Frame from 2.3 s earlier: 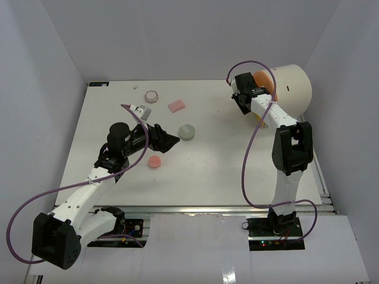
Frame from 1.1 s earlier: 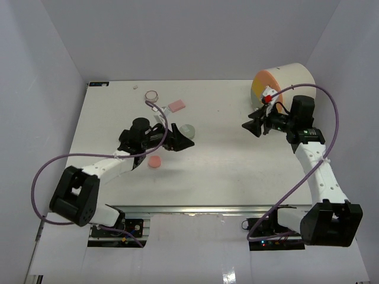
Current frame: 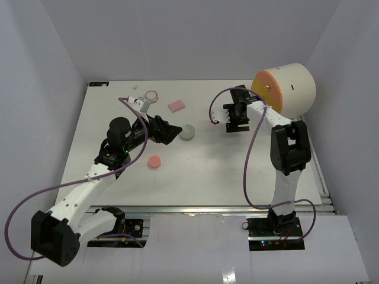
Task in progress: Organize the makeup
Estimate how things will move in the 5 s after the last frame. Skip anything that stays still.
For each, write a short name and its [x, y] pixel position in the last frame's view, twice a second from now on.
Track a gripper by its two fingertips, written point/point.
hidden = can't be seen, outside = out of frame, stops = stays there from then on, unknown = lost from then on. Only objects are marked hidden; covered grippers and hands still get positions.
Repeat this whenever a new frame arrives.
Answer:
gray-green drawer: hidden hidden hidden [265, 109] [255, 110] [252, 110] [256, 111] [262, 116] stops
robot's left gripper: [168, 122]/[181, 128] [157, 138]/[172, 145] stops
robot's right gripper: [243, 128]/[241, 113] [256, 116]/[251, 102] [261, 115]/[256, 103] [258, 111]/[257, 107] [229, 118]/[228, 114] [231, 118]/[230, 114] [237, 117]/[237, 114] [244, 125]/[242, 121] [244, 125]/[242, 122] [246, 126]/[241, 119] [246, 127]/[240, 113]

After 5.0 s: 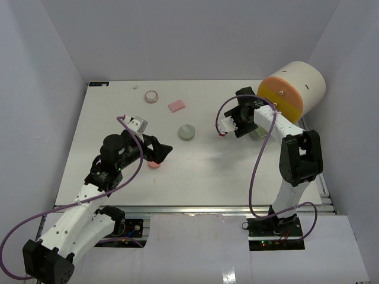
robot's left gripper: [157, 138]/[172, 147] [175, 143]/[186, 148] [205, 137]/[215, 140] [218, 131]/[227, 133] [222, 129]/[231, 131] [224, 130]/[233, 132] [225, 129]/[234, 132] [229, 129]/[238, 131] [235, 130]/[244, 132] [241, 129]/[250, 132] [241, 130]/[250, 133]
robot's right gripper: [248, 127]/[240, 114] [244, 123]/[249, 108] [281, 96]/[299, 86] [301, 81]/[319, 72] [298, 85]/[315, 76] [294, 89]/[309, 81] [292, 92]/[308, 83] [292, 93]/[306, 85] [292, 94]/[303, 88] [287, 96]/[298, 91] [288, 94]/[299, 90]

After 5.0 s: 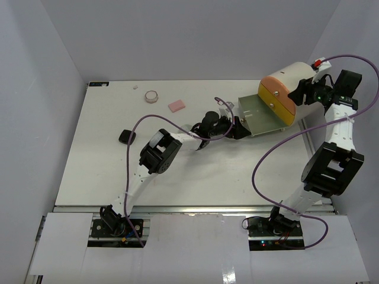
cream cylindrical makeup organizer: [290, 93] [289, 95] [288, 96] [287, 97] [286, 99] [285, 99] [284, 100] stops
gray-green drawer: [262, 115] [259, 113] [258, 112] [255, 111] [252, 110] stops
robot's left gripper: [241, 130]/[250, 133] [245, 133]/[254, 137] [244, 134]/[254, 139] [245, 120]/[255, 127] [233, 113]/[246, 115] [230, 114]/[241, 116] [230, 119]/[234, 119] [230, 118]/[232, 118] [231, 116]/[232, 117] stops
robot's right gripper: [288, 95]/[299, 90] [287, 93]/[298, 91] [287, 93]/[298, 91] [286, 93]/[297, 91] [285, 94]/[291, 93] [284, 94]/[290, 93] [282, 94]/[288, 94] stops

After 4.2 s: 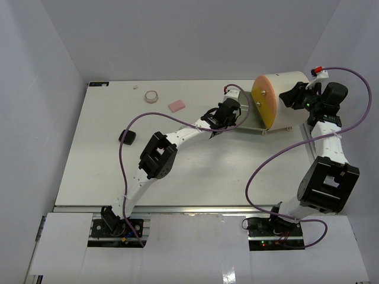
cream cylindrical makeup organizer: [282, 101] [282, 100] [282, 100] [281, 100] [281, 100] [282, 99] [283, 99] [285, 103] [288, 106] stops
gray-green drawer: [250, 111] [251, 112] [251, 112] [251, 112] [251, 112] [251, 113] [254, 115] [255, 117] [250, 119] [240, 123] [239, 124]
robot's left gripper: [230, 116]/[232, 116] [230, 115]/[232, 115] [231, 115]/[232, 115] [232, 116]/[233, 116] [232, 115]/[233, 115] [233, 117]/[234, 117] [235, 123]/[239, 122] [236, 121]/[247, 121] [244, 115]/[259, 115] [247, 118]/[262, 118] [235, 112]/[250, 114]
robot's right gripper: [279, 94]/[286, 94] [279, 94]/[286, 94] [280, 94]/[286, 94] [280, 94]/[286, 94] [281, 94]/[287, 94] [280, 94]/[287, 94] [276, 95]/[287, 94] [280, 98]/[294, 97] [284, 99]/[299, 100] [287, 101]/[302, 100] [291, 102]/[309, 99]

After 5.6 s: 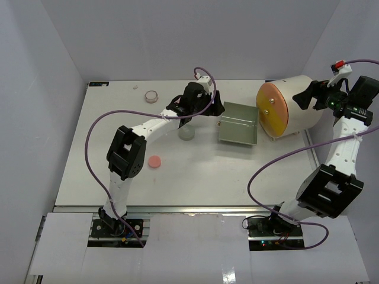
gray-green drawer: [239, 124] [239, 124] [239, 124] [237, 126] [236, 126] [232, 129] [229, 127] [225, 125] [222, 124] [221, 123] [220, 119]
robot's left gripper: [210, 107]/[223, 109] [212, 108]/[225, 110] [214, 113]/[225, 114] [219, 115]/[226, 116] [221, 119]/[222, 119] [217, 123]/[218, 123] [212, 121]/[212, 121] [208, 120]/[209, 120] [204, 119]/[205, 119] [204, 118]/[204, 118] [201, 117]/[202, 117]
robot's right gripper: [294, 96]/[311, 93] [307, 85]/[326, 86] [313, 82]/[333, 84] [310, 89]/[330, 92] [310, 89]/[329, 93] [307, 90]/[326, 94] [303, 93]/[320, 96] [299, 95]/[316, 98] [308, 93]/[329, 95] [306, 90]/[323, 93] [297, 95]/[311, 95]

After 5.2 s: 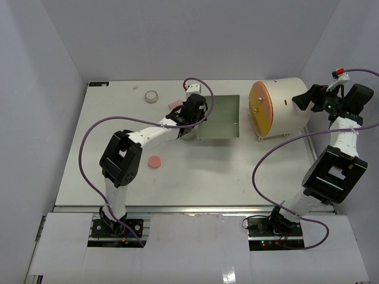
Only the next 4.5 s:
cream cylindrical makeup organizer: [280, 108] [269, 109] [266, 110] [264, 109] stops
robot's right gripper: [292, 98]/[307, 98] [279, 104]/[293, 103] [275, 106]/[288, 105] [271, 106]/[285, 106] stops

